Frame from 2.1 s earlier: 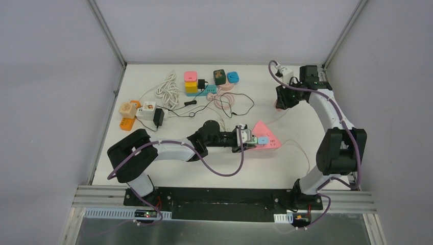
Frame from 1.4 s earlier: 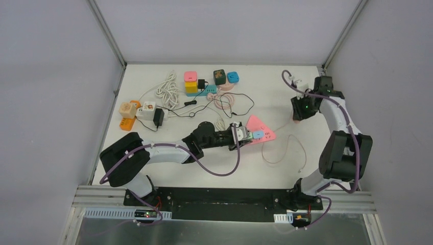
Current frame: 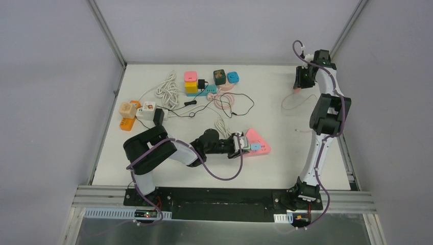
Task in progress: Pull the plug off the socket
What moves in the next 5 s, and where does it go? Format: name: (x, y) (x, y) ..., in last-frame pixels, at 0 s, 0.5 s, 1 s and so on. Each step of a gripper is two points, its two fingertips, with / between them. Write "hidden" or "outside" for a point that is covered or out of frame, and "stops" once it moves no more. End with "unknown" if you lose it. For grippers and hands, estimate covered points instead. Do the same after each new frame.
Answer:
robot's right gripper: (295, 88)/(300, 88) (290, 85)/(302, 87) (292, 88)/(309, 88) (291, 104)/(309, 101) (279, 119)/(293, 111) (273, 127)/(282, 116) (272, 130)/(281, 118) stops

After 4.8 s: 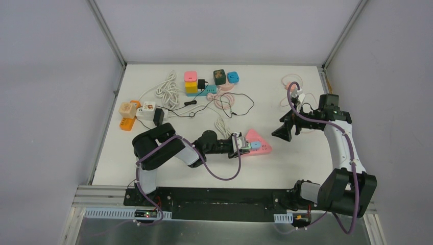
robot's right gripper: (272, 133)/(279, 120) (272, 133)/(279, 120) (272, 134)/(279, 121) (272, 134)/(279, 121) (272, 135)/(279, 122) (272, 135)/(278, 123) (269, 140)/(274, 126) (264, 151)/(266, 134) (259, 156)/(258, 140) (258, 153)/(256, 143) (256, 151)/(255, 145)

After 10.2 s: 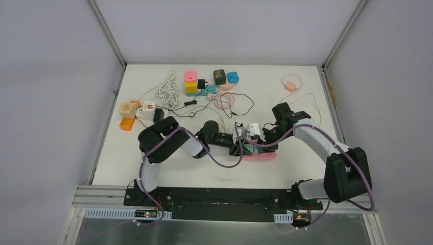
light blue plug: (256, 148) (256, 148) (256, 148) (257, 148) (257, 149) (257, 150) (257, 148) (256, 148) (256, 148) (258, 143) (266, 133)
robot's right gripper: (258, 153)/(257, 147) (258, 151)/(257, 146) (258, 151)/(257, 146) (258, 153)/(257, 147) (258, 154)/(257, 149) (258, 153)/(257, 148) (258, 152)/(257, 147) (259, 154)/(258, 149) (256, 153)/(255, 148) (261, 148)/(260, 143) (266, 137)/(267, 132)

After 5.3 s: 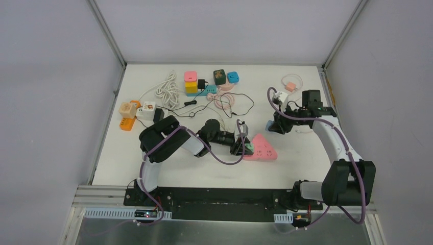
light blue plug: (271, 126) (275, 115) (280, 104) (285, 95) (287, 96) (289, 96) (286, 98) (279, 100) stops
robot's right gripper: (269, 129)/(271, 125) (274, 112)/(278, 109) (275, 95)/(279, 93) (282, 94)/(287, 93) (285, 95)/(290, 94) (287, 95)/(292, 94) (286, 96)/(295, 95) (282, 94)/(296, 96) (284, 87)/(300, 86) (283, 91)/(298, 86) (276, 114)/(287, 103)

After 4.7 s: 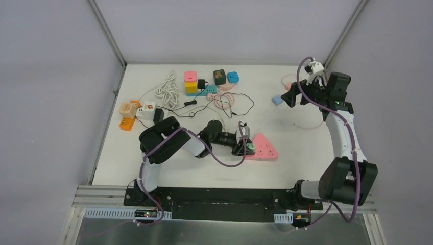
pink triangular power strip: (261, 149) (262, 149) (264, 148) (264, 148) (265, 148) (261, 145) (257, 143) (255, 142) (253, 142) stops
robot's left gripper: (256, 148)/(256, 153) (257, 148)/(257, 153) (259, 148)/(259, 153) (261, 147)/(261, 153) (261, 145)/(261, 158) (256, 144)/(257, 161) (254, 142)/(255, 159) (250, 141)/(252, 158) (247, 140)/(249, 156) (243, 141)/(246, 158) (241, 140)/(244, 157)
robot's right gripper: (282, 96)/(297, 89) (274, 124)/(283, 112) (273, 137)/(280, 122) (273, 138)/(280, 124) (274, 139)/(280, 125) (274, 142)/(279, 127) (270, 149)/(272, 132) (265, 157)/(263, 139) (259, 155)/(256, 136) (253, 155)/(249, 136) (248, 152)/(244, 139)

